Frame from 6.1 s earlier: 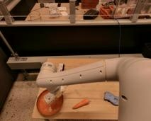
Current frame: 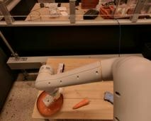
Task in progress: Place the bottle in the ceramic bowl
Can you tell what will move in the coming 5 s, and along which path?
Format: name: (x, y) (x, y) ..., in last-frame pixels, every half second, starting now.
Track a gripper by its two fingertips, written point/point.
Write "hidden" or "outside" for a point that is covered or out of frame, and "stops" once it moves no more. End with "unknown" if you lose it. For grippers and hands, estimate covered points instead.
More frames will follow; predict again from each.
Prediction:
robot's right gripper: (55, 94)/(54, 93) (55, 94)/(54, 93) (55, 95)/(53, 93) (56, 96)/(53, 92) (56, 96)/(52, 92) (56, 96)/(52, 92) (57, 97)/(51, 91) (57, 97)/(51, 90) (57, 97)/(51, 90) (57, 97)/(51, 90) (56, 96)/(52, 91)

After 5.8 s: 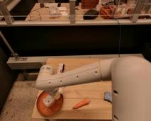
white bottle: (53, 97) (53, 98) (53, 98) (52, 98) (52, 99) (50, 102) stops

